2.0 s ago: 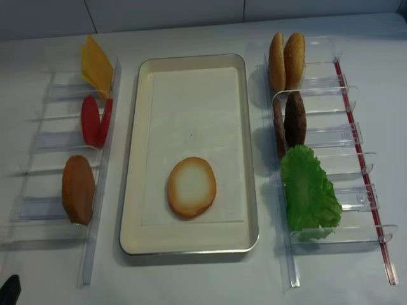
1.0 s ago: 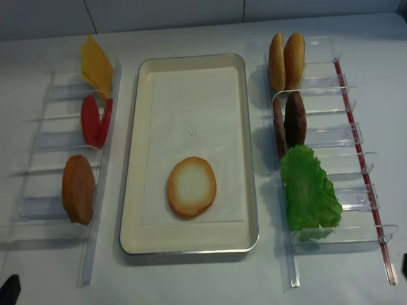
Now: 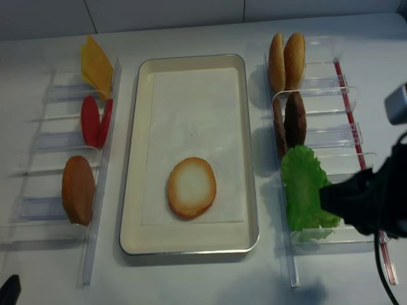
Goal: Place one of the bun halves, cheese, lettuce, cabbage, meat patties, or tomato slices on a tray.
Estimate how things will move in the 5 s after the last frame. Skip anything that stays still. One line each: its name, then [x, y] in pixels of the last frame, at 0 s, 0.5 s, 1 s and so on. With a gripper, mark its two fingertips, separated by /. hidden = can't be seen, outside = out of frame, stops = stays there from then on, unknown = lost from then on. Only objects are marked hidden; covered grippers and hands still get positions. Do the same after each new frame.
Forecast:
green lettuce leaf: [305, 189] [305, 189] [304, 189] [303, 189] [302, 189] [300, 181] [287, 166] [255, 162] [205, 172] [155, 183] [165, 184]
right gripper: [323, 200]/[351, 202] [318, 194]/[344, 199] [313, 188]/[336, 196] [308, 183]/[328, 193] [309, 184]/[320, 190] [308, 178]/[313, 181] [296, 163]/[301, 166] [265, 160]/[269, 163] [205, 166]/[210, 169] [145, 173]/[150, 175] [153, 175]/[158, 177]

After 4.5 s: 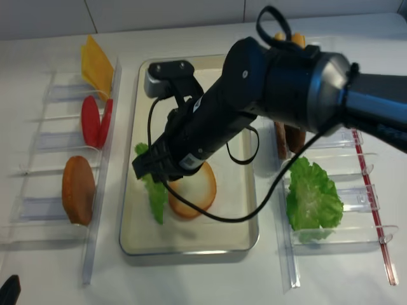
green lettuce leaf: [153, 183] [166, 184] [178, 185] [187, 187] stops
right gripper: [142, 173]/[148, 175] [154, 175]/[159, 177] [165, 178]/[170, 179] [172, 178]/[182, 182] [173, 176]/[193, 183] [179, 164]/[200, 169] [213, 130]/[237, 133] [278, 105]/[303, 110] outside outside outside

